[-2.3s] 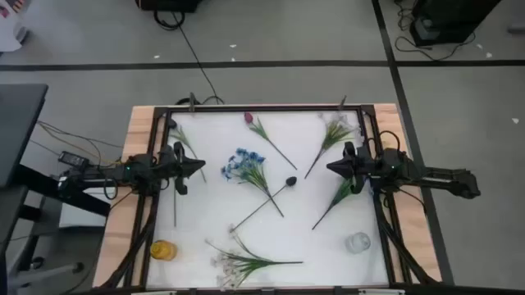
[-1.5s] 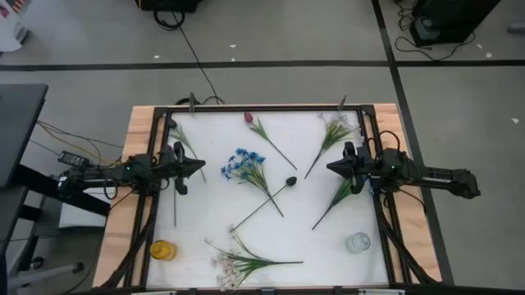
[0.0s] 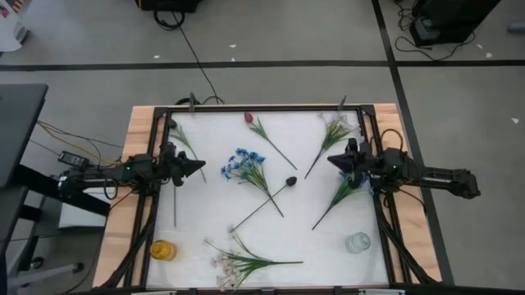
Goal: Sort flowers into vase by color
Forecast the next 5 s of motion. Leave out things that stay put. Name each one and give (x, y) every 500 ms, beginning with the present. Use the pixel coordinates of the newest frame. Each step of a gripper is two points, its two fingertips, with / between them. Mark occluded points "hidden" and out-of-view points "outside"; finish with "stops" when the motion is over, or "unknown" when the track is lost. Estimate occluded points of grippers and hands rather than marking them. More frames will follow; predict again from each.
white flower bouquet: (331, 139) (331, 139) (331, 139) (331, 139) (331, 139) (331, 139) (328, 139) (319, 137) (301, 132) (282, 128) (269, 124)
robot's left gripper: (206, 163)/(205, 164) (203, 151)/(203, 151) (206, 150)/(206, 150) (207, 140)/(207, 141) (199, 138)/(201, 139) (197, 142)/(202, 146) (198, 143)/(203, 147) (198, 143)/(203, 147) (200, 148)/(205, 151) (197, 147)/(200, 153) (198, 144)/(197, 153)
robot's right gripper: (328, 156)/(328, 155) (343, 127)/(343, 127) (327, 139)/(327, 139) (316, 131)/(318, 131) (319, 145)/(323, 146) (323, 150)/(328, 151) (324, 149)/(325, 149) (323, 150)/(323, 150) (310, 153)/(310, 153) (278, 142)/(278, 141) (277, 153)/(277, 153)

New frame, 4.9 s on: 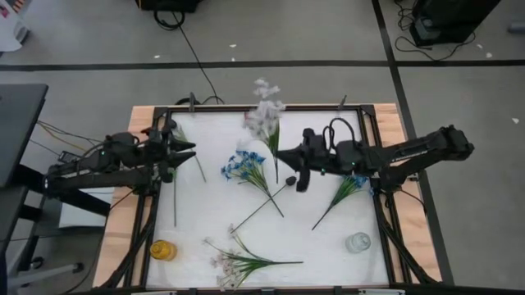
white flower bouquet: (267, 125) (291, 141) (324, 175) (347, 196) (366, 214) (376, 226) (373, 231) (366, 216) (369, 215) (371, 213) (373, 210)
robot's right gripper: (275, 152)/(275, 152) (299, 167)/(299, 166) (335, 192)/(335, 192) (358, 218)/(358, 218) (372, 232)/(372, 232) (374, 235)/(374, 235) (370, 238)/(370, 236) (371, 238)/(370, 233) (378, 229)/(376, 225) (368, 187)/(367, 183) (357, 128)/(359, 126)

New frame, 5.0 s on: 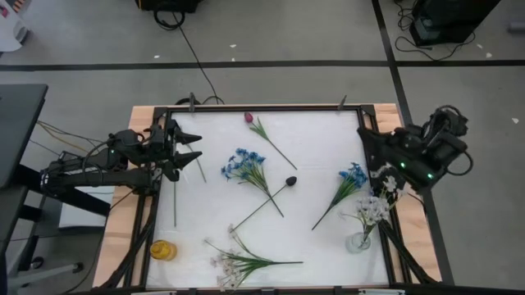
white flower bouquet: (245, 261) (245, 261) (245, 261) (245, 261) (245, 261) (245, 261) (245, 261) (245, 263) (239, 255) (239, 224) (256, 200)
robot's right gripper: (357, 128)/(359, 126) (320, 137)/(323, 134) (280, 134)/(282, 133) (261, 186)/(262, 185) (263, 219)/(264, 214) (263, 246)/(262, 237) (269, 265)/(266, 255) (268, 268)/(265, 259) (265, 258)/(265, 257) (255, 214)/(255, 213) (274, 210)/(274, 210)

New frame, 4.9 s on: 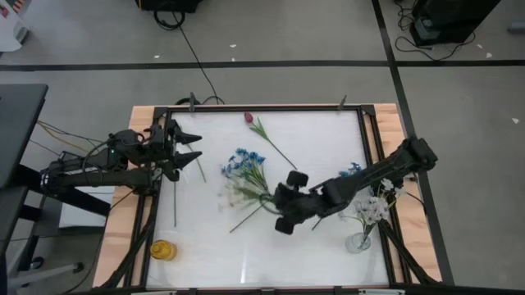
white flower bouquet: (373, 211) (373, 211) (371, 211) (369, 211) (371, 211) (375, 211) (382, 213) (388, 215) (395, 221) (399, 225) (400, 226)
white flower bouquet: (255, 193) (259, 228) (259, 237) (259, 236) (257, 226) (268, 176) (322, 149) (338, 159) (345, 182) (361, 187) (371, 197)
robot's right gripper: (273, 203)/(273, 202) (280, 240)/(280, 239) (275, 246)/(277, 233) (269, 246)/(270, 235) (262, 236)/(262, 235) (278, 185)/(278, 184) (323, 164)/(324, 164) (339, 172)/(339, 172) (342, 198)/(342, 198) (358, 204)/(357, 203) (361, 215)/(360, 214)

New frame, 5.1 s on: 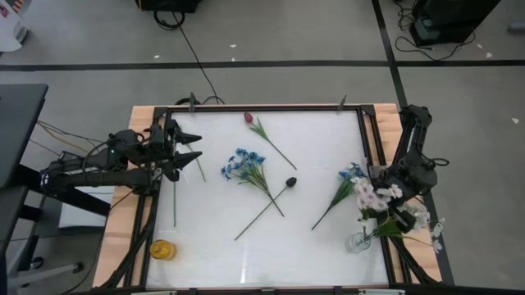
white flower bouquet: (400, 226) (403, 227) (405, 228) (406, 229) (398, 225) (394, 220) stops
white flower bouquet: (373, 200) (374, 210) (378, 219) (391, 226) (388, 219) (383, 208) (383, 203) (381, 170) (388, 133) (383, 156) (389, 175)
clear glass vase: (358, 243) (360, 243) (362, 244) (361, 241) (354, 233) (351, 229) stops
robot's right gripper: (363, 218)/(362, 217) (364, 226)/(363, 224) (373, 233)/(366, 227) (380, 238)/(378, 237) (367, 226)/(366, 224) (364, 217)/(362, 213) (360, 217)/(357, 213) (359, 182)/(359, 181) (364, 134)/(364, 133) (363, 169)/(363, 168) (380, 194)/(379, 194)

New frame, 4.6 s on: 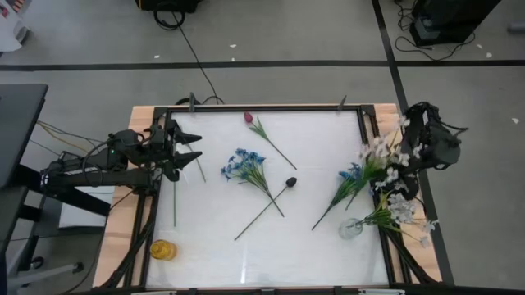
white flower bouquet: (392, 216) (392, 220) (392, 224) (391, 226) (390, 228) stops
white flower bouquet: (381, 164) (390, 178) (399, 192) (396, 198) (394, 203) (394, 209) (387, 212) (372, 209) stops
robot's right gripper: (364, 178)/(364, 178) (382, 197)/(382, 196) (386, 203)/(386, 202) (379, 211)/(379, 210) (380, 212)/(376, 209) (384, 220)/(375, 213) (389, 216)/(381, 209) (403, 218)/(394, 211) (375, 157)/(370, 150) (349, 159)/(349, 150) (298, 157)/(299, 150)

